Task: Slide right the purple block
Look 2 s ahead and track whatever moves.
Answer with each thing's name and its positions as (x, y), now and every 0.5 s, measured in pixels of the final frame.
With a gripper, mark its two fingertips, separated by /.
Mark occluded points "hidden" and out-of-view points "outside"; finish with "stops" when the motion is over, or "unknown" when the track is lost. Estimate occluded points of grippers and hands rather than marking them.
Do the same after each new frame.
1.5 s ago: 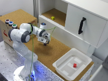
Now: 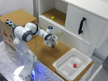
purple block: (53, 47) (55, 48) stops
gripper: (52, 43)/(52, 43) (56, 44)/(56, 44) (57, 45)/(57, 45) (58, 43)/(58, 43) (61, 45)/(55, 44)

